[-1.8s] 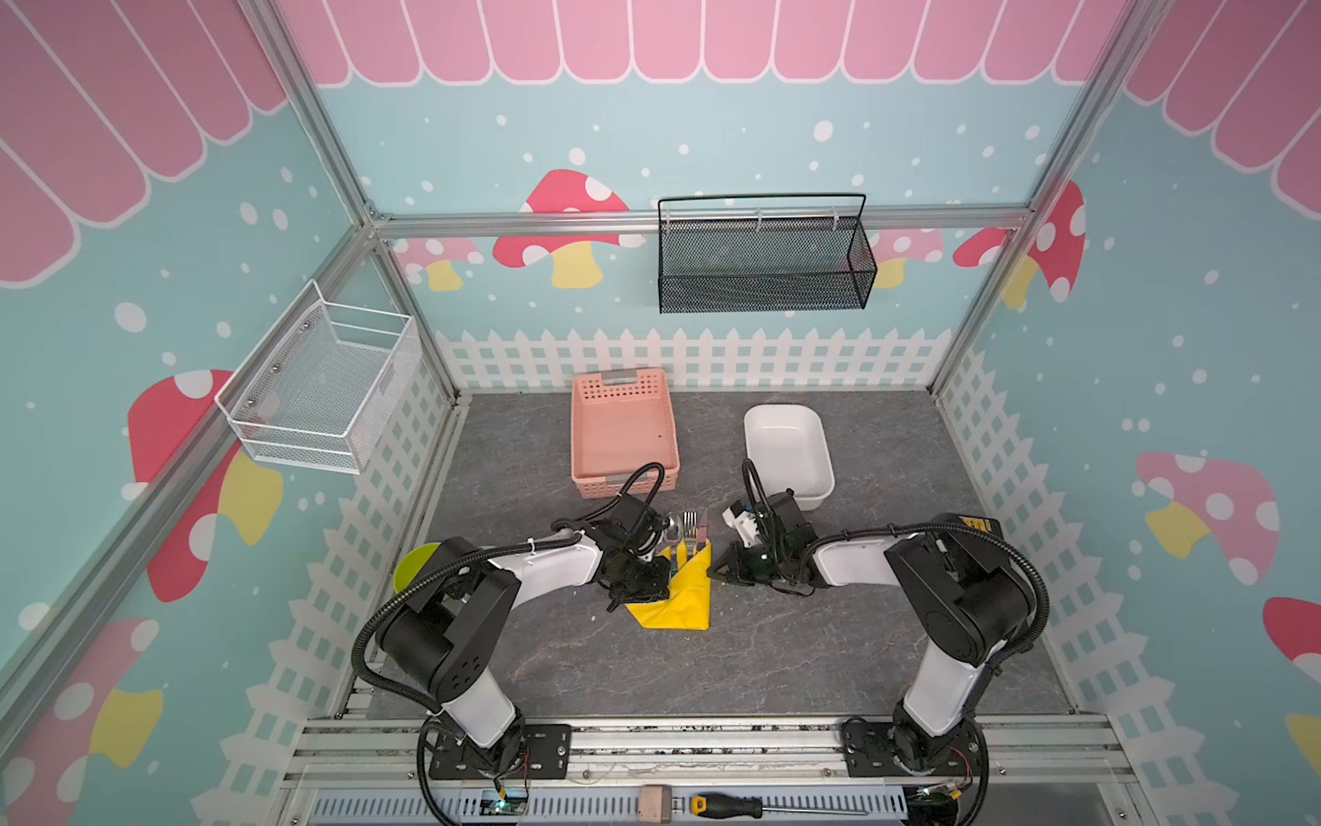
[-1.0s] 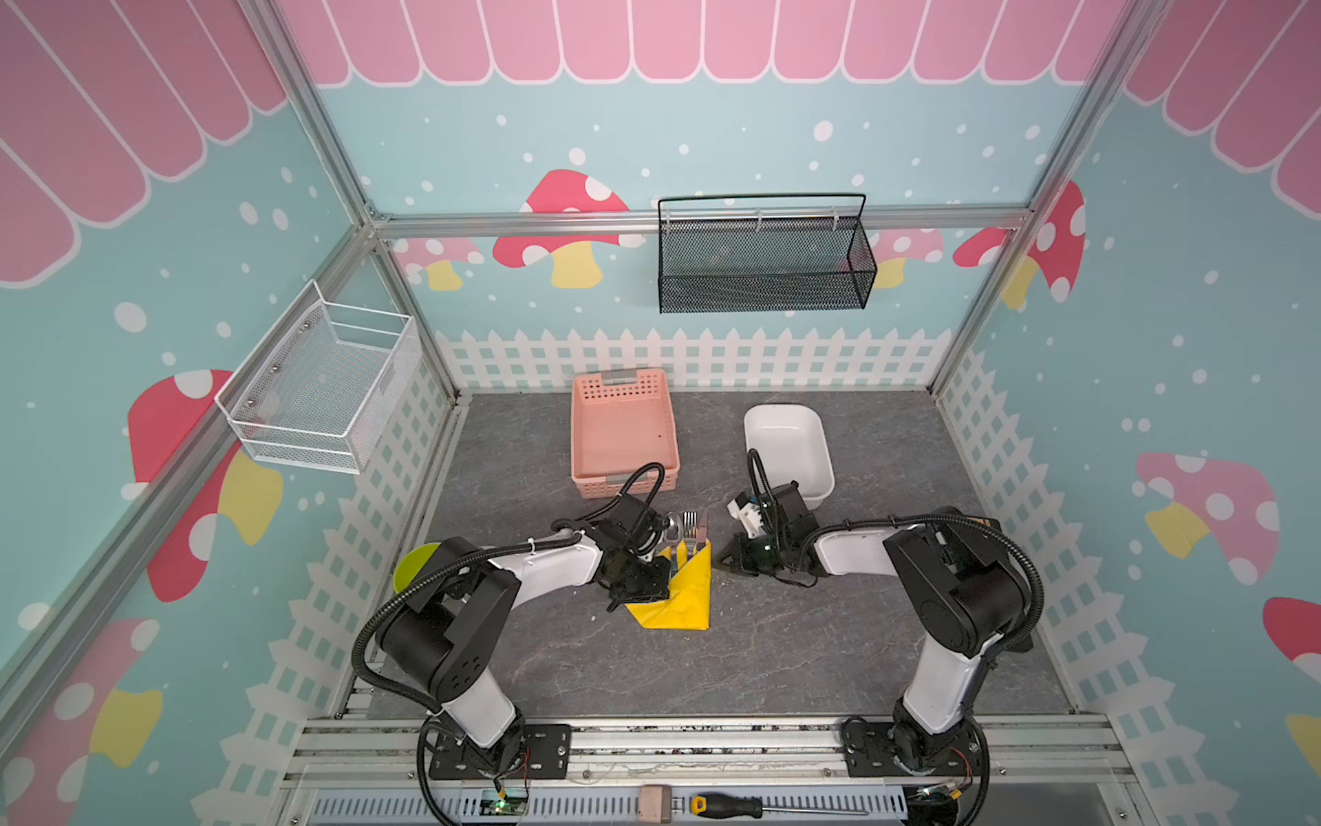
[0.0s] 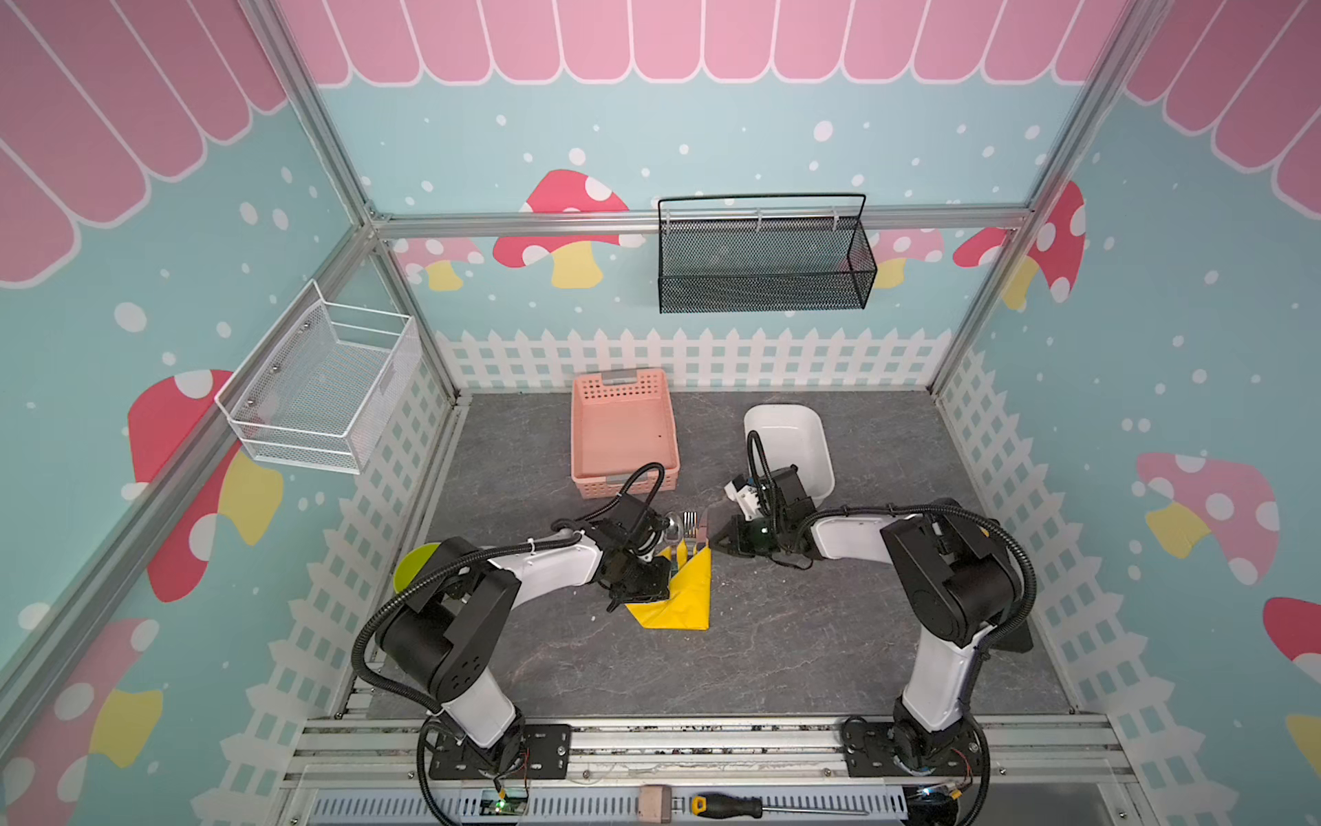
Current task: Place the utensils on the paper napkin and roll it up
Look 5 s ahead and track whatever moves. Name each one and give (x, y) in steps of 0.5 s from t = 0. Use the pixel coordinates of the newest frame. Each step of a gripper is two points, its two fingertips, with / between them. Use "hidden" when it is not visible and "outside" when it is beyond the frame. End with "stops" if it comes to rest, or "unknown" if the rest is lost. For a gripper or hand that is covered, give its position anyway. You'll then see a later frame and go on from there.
left gripper: (667, 597)/(671, 589) (667, 597)/(671, 589) (666, 597)/(670, 589) (663, 598)/(667, 590) (655, 595)/(660, 586) (644, 595)/(650, 584) (623, 607)/(630, 595) (641, 600)/(649, 592) (643, 603)/(651, 595) (641, 595)/(647, 587) (638, 586)/(643, 580)
right gripper: (708, 541)/(714, 549) (707, 544)/(711, 551) (703, 544)/(709, 552) (674, 567)/(678, 573) (670, 582)/(674, 589) (667, 595)/(671, 601) stops

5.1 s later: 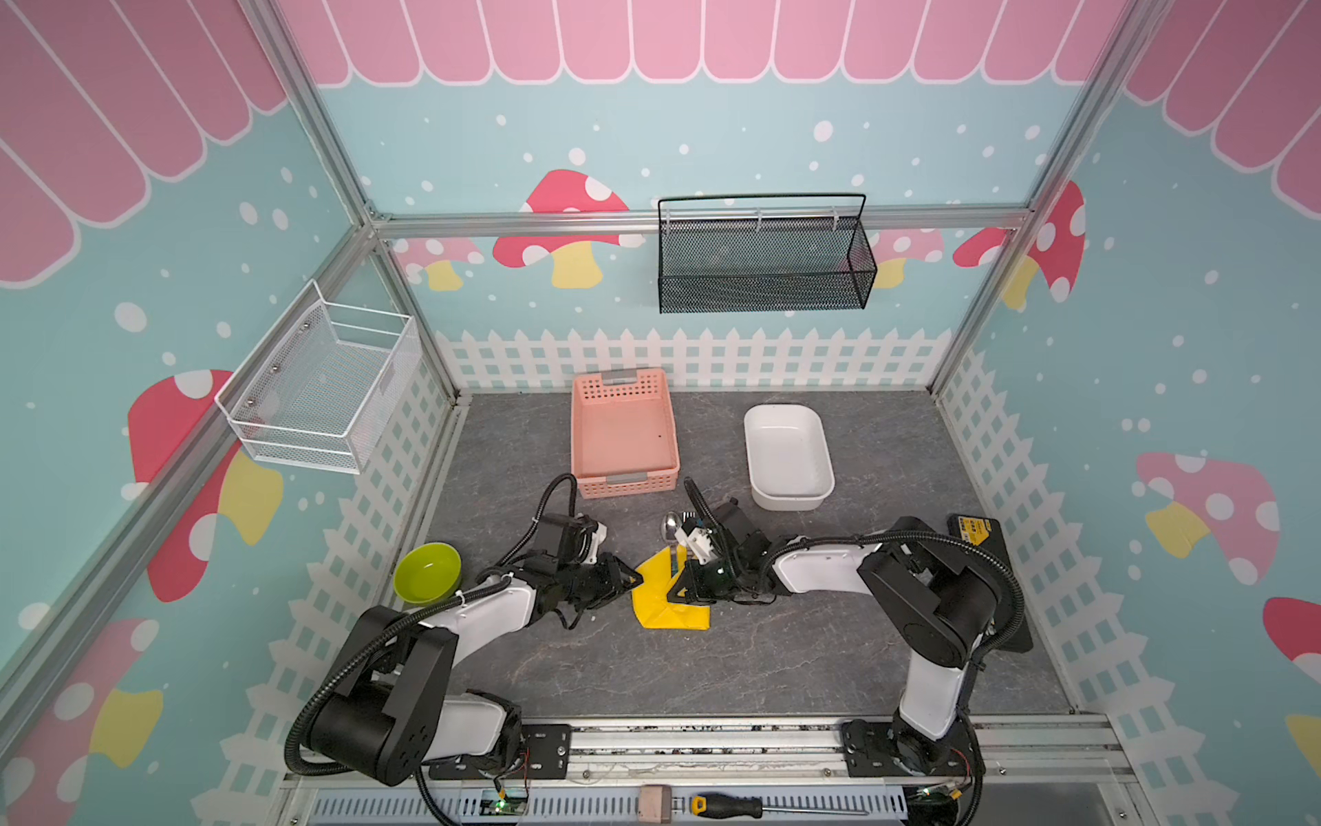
left gripper: (638, 584)/(642, 578) (643, 584)/(647, 578) (647, 584)/(651, 578) (663, 591)/(667, 584) (666, 596)/(670, 590) (665, 598)/(669, 592) (664, 598)/(668, 591) (663, 595)/(667, 589) (682, 579)/(686, 573) (696, 577)/(700, 571) (706, 585)/(711, 579)
right gripper: (667, 595)/(671, 601) (666, 595)/(670, 601) (665, 595)/(669, 601) (665, 595)/(669, 601) (672, 594)/(676, 600) (679, 593)/(683, 599) (699, 607)/(703, 613) stops

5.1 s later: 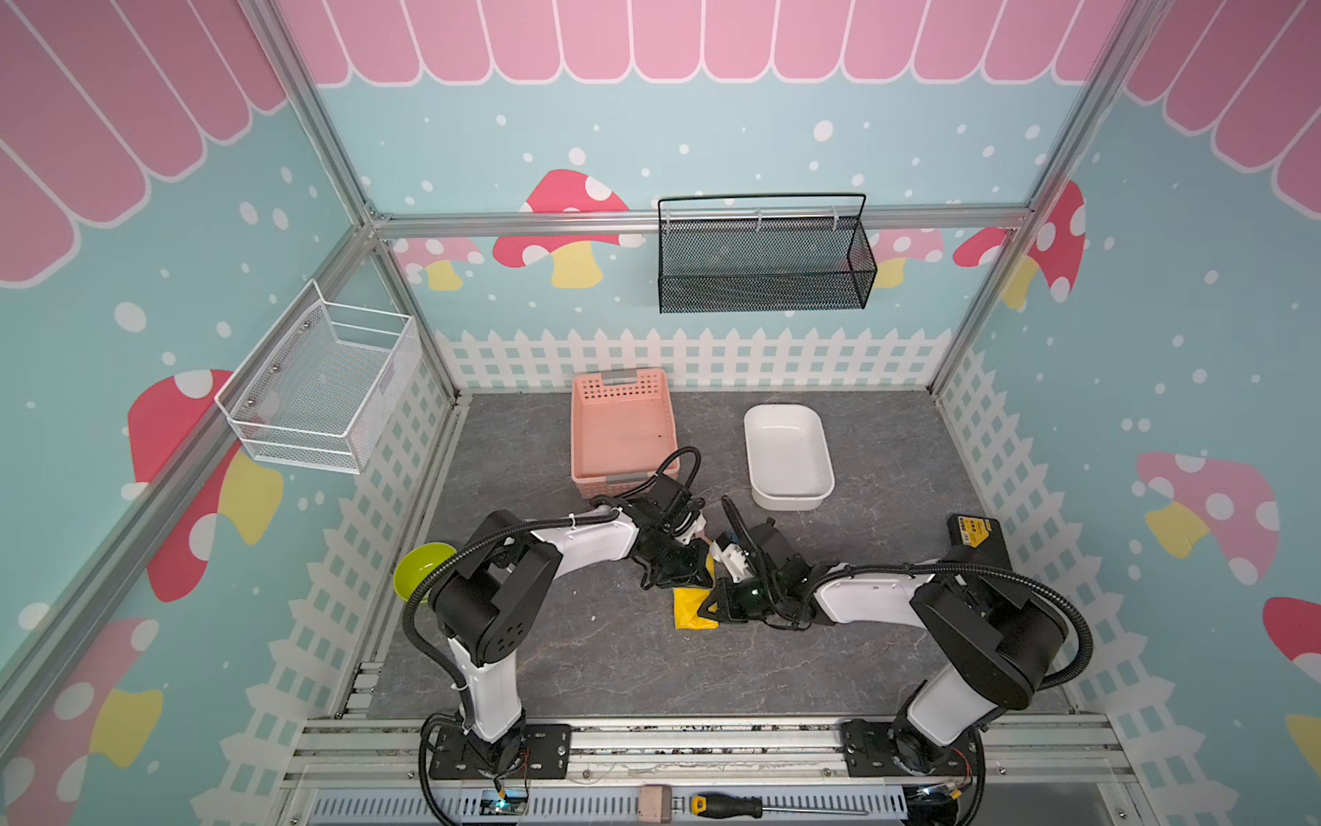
yellow paper napkin: (696, 589) (696, 589) (696, 589) (702, 584) (710, 582) (712, 582) stops
left gripper: (708, 586)/(712, 580) (708, 589)/(712, 582) (708, 586)/(712, 580) (724, 582)/(729, 576) (733, 580)/(737, 574) (733, 580)/(737, 574) (729, 578)/(733, 572) (729, 577)/(733, 571) (729, 574)/(733, 568) (734, 561)/(738, 555) (739, 564)/(743, 558)
right gripper: (696, 611)/(700, 617) (706, 613)/(710, 619) (700, 613)/(704, 619) (702, 613)/(706, 619) (716, 617)/(720, 624) (733, 617)/(737, 624) (724, 615)/(728, 622) (717, 615)/(724, 616) (709, 613)/(719, 606) stops

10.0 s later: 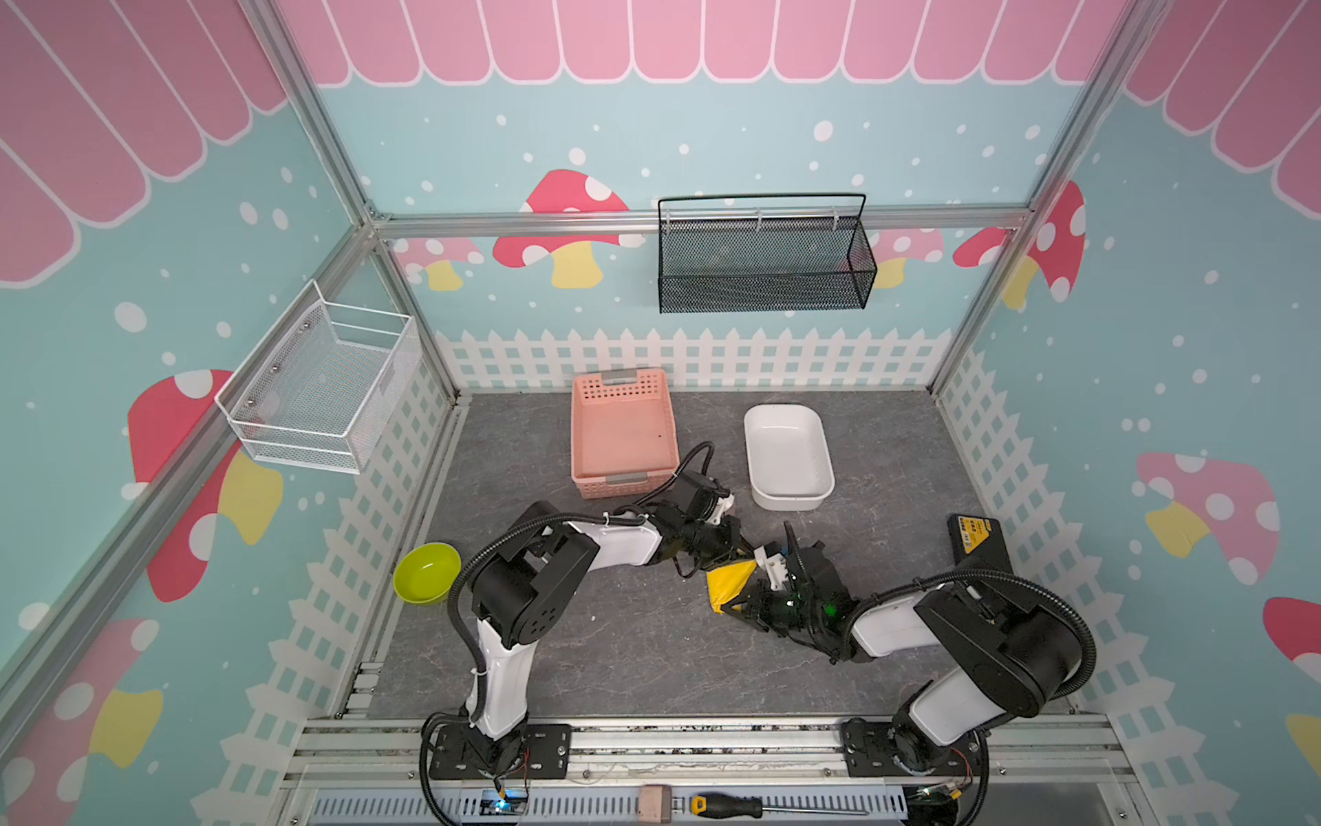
left gripper: (751, 558)/(755, 551) (751, 564)/(755, 558) (753, 566)/(757, 560) (753, 566)/(757, 560) (753, 566)/(757, 560) (755, 552)/(761, 545) (757, 531)/(767, 523) (723, 564)/(730, 556) (714, 583)/(720, 575) stops
right gripper: (720, 607)/(731, 601) (720, 607)/(731, 601) (728, 601)/(737, 595) (731, 600)/(739, 594) (731, 600)/(739, 593) (733, 602)/(741, 596) (736, 606)/(745, 600) (728, 612)/(736, 606) (727, 613)/(735, 607) (728, 612)/(736, 606) (745, 594)/(753, 589)

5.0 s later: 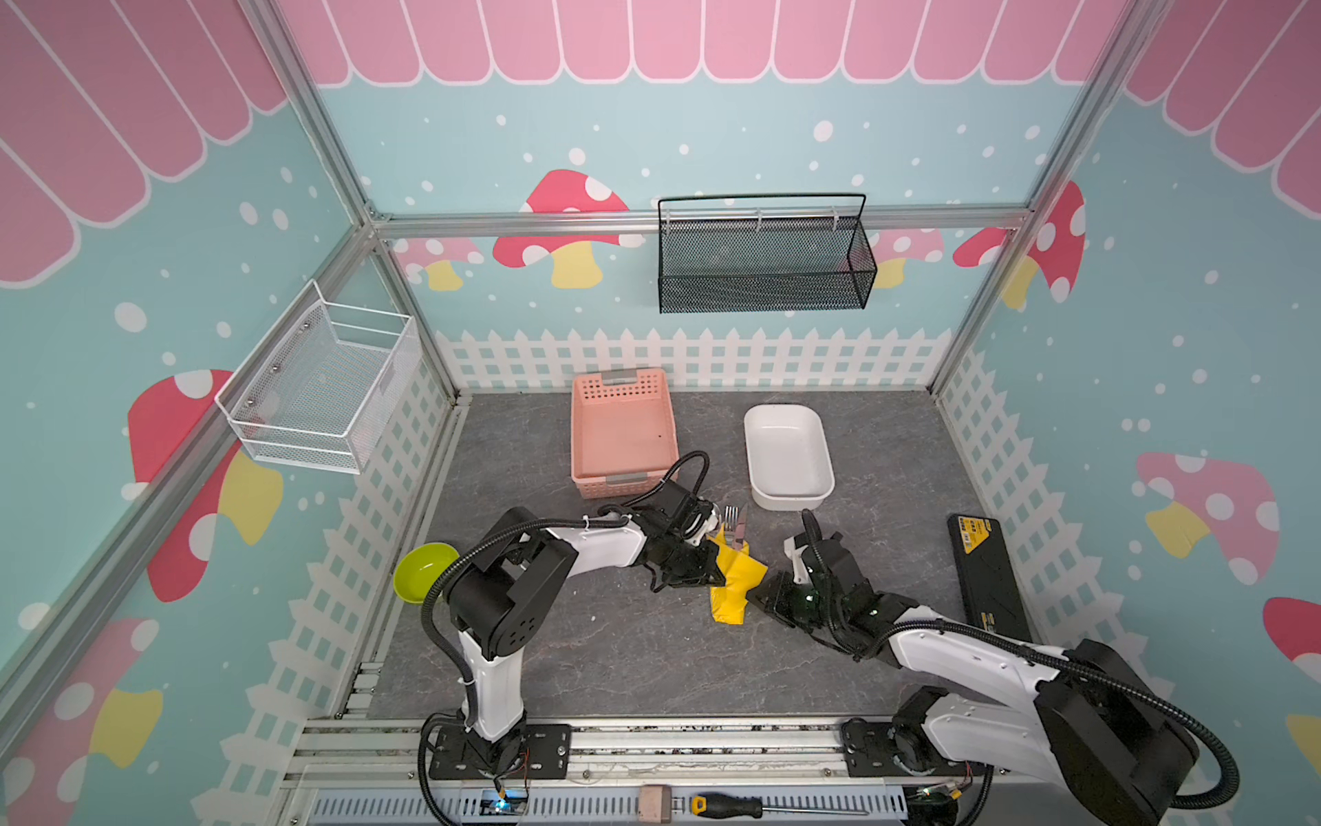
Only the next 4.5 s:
right gripper: (745, 595)/(753, 591) (743, 578)/(749, 574) (742, 577)/(748, 573) (732, 583)/(738, 579) (723, 597)/(731, 592) (727, 606)/(734, 600) (726, 613)/(732, 607) (730, 609)/(737, 603) (740, 600)/(749, 593) (748, 590)/(754, 582)

